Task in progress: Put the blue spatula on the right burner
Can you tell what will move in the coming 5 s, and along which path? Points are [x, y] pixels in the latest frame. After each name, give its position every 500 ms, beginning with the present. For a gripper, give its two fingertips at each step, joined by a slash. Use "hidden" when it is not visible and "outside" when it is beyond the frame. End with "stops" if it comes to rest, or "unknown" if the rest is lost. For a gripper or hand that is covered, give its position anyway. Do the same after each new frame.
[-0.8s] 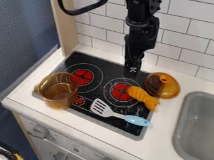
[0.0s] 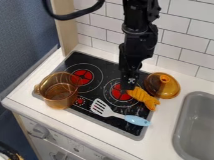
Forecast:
white spatula with blue handle: [119, 115] [119, 115] [119, 115] [119, 115] [120, 112] [124, 113] [150, 105] [178, 112] [185, 114] [177, 113] [160, 103]
orange toy shrimp: [143, 97] [143, 97] [143, 97] [143, 97] [143, 97] [143, 97] [143, 97] [143, 97] [143, 97] [137, 94] [122, 87]
black robot gripper: [126, 90]/[129, 84] [133, 112]/[136, 104] [135, 129]/[140, 116] [135, 132]/[140, 118] [136, 131]/[141, 119] [143, 131]/[147, 122] [173, 123]/[176, 115] [198, 126]/[202, 118] [206, 129]/[209, 120] [196, 126]/[199, 117] [179, 114]/[182, 107]

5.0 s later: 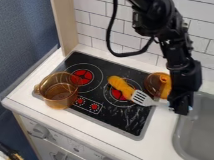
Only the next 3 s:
white spatula with blue handle: [160, 103] [150, 98] [139, 94] [136, 93] [134, 96] [128, 100] [128, 99]
orange toy shrimp: [122, 87] [117, 85] [111, 82] [109, 82] stops
black robot gripper: [179, 114]/[182, 107] [168, 109]/[172, 101] [158, 104]/[161, 96] [155, 106]/[158, 99] [153, 113]/[157, 104] [146, 118]/[151, 105] [145, 118]/[151, 101]

